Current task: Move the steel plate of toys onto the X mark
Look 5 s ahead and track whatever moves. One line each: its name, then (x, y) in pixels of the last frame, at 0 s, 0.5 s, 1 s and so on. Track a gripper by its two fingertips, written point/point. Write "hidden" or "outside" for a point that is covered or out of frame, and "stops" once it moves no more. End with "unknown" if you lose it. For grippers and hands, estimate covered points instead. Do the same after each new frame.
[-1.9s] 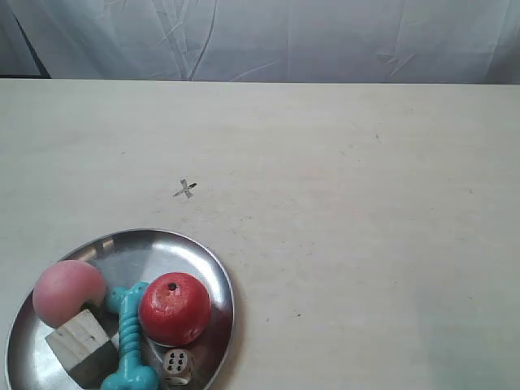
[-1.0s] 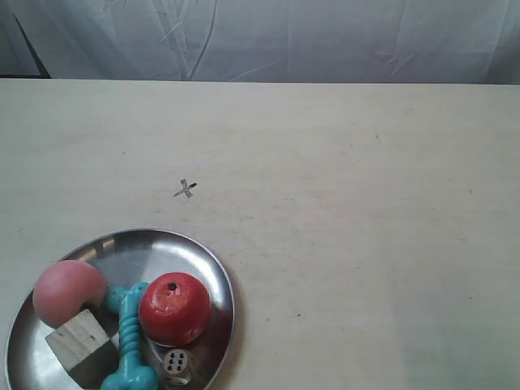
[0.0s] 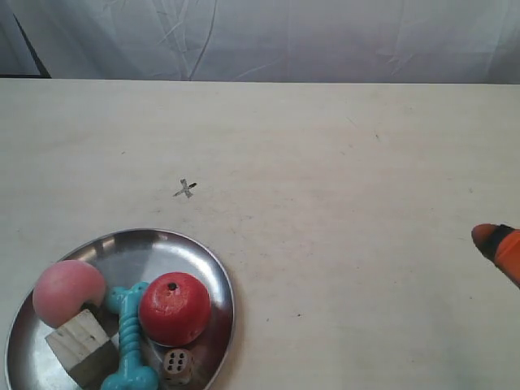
robot's left gripper: outside (27, 240)/(27, 240) (11, 304)/(11, 304) (31, 314)/(31, 314) (0, 304)/(1, 304) outside outside/(14, 317) outside/(19, 326) outside/(25, 322) (2, 343)/(29, 324) (7, 346)/(34, 327)
robot's right gripper: (487, 239)/(487, 239) (390, 286)/(391, 286) (335, 286)/(335, 286) (327, 279)/(339, 285) (294, 323)/(309, 322) (276, 284)/(290, 285) (274, 312)/(289, 313) (253, 312)/(267, 315) (250, 316)/(264, 319) (247, 310)/(260, 314) (243, 308)/(257, 312)

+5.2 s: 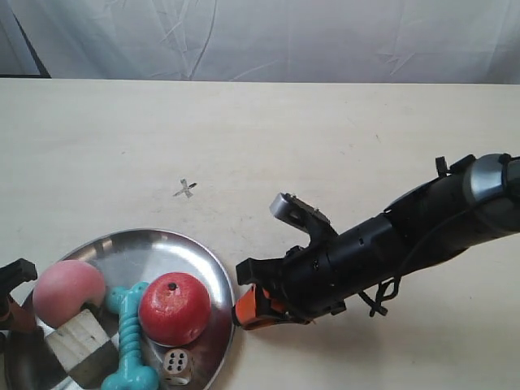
round steel plate: (120, 322) (120, 322) (120, 322) (120, 322) (121, 322) (122, 321) (122, 319) (122, 312) (126, 288) (131, 227) (166, 183)
pink ball: (69, 294) (69, 294) (69, 294) (71, 293) (72, 292) (73, 292) (72, 290) (72, 282) (77, 254) (80, 193) (125, 153)
wooden cube: (82, 348) (82, 348) (82, 348) (83, 347) (84, 346) (84, 346) (85, 343) (88, 333) (92, 302) (96, 236) (136, 189)
teal toy bone: (130, 340) (130, 340) (130, 340) (130, 340) (131, 339) (132, 339) (132, 336) (134, 328) (138, 300) (141, 233) (171, 190)
red toy apple: (175, 309) (175, 309) (175, 309) (175, 309) (177, 309) (178, 309) (177, 304) (177, 294) (180, 266) (177, 202) (203, 165)
small wooden die: (178, 366) (178, 366) (178, 366) (178, 366) (179, 367) (180, 367) (180, 362) (182, 349) (184, 319) (184, 249) (206, 206)
robot's left gripper: (8, 346)/(34, 326) (8, 346)/(35, 326) (9, 347)/(36, 328) (13, 344)/(40, 325) (14, 342)/(41, 324) (15, 342)/(41, 323) (17, 340)/(39, 324) (20, 339)/(28, 333) (23, 306)/(31, 301) (39, 242)/(47, 237) (102, 189)/(108, 186)
robot's right gripper: (235, 315)/(249, 319) (237, 318)/(251, 322) (229, 321)/(244, 326) (228, 319)/(242, 324) (226, 320)/(240, 325) (225, 322)/(239, 326) (221, 324)/(236, 328) (219, 322)/(222, 323) (216, 297)/(218, 298) (218, 223)/(220, 224) (237, 197)/(238, 198)

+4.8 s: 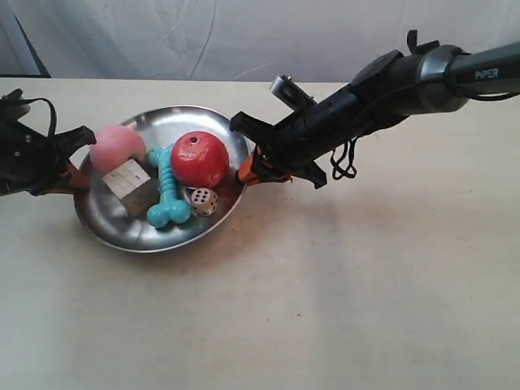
round steel plate: (162, 179) (171, 188) (188, 181) (187, 186) (187, 190) (187, 193) stops
pink ball: (118, 150) (136, 158) (131, 149) (128, 155) (126, 158) stops
wooden cube: (131, 187) (144, 191) (148, 182) (146, 188) (145, 192) stops
teal toy bone: (167, 186) (176, 195) (178, 182) (177, 188) (177, 191) stops
red toy apple: (199, 159) (210, 174) (206, 158) (204, 164) (204, 168) (205, 173) stops
small wooden die: (204, 202) (208, 212) (212, 201) (211, 209) (210, 214) (210, 219) stops
robot's left gripper: (87, 190)/(94, 186) (105, 188)/(110, 186) (119, 193)/(132, 187) (110, 198)/(124, 192) (102, 200)/(117, 195) (99, 188)/(114, 183) (100, 193)/(115, 188) (88, 181)/(103, 177) (44, 68)/(44, 68) outside outside
robot's right gripper: (233, 182)/(234, 183) (238, 202)/(240, 203) (216, 195)/(236, 210) (220, 205)/(240, 219) (230, 211)/(251, 222) (242, 214)/(265, 223) (257, 200)/(281, 206) (268, 183)/(292, 187) (306, 157)/(309, 157) (465, 85)/(465, 85) outside

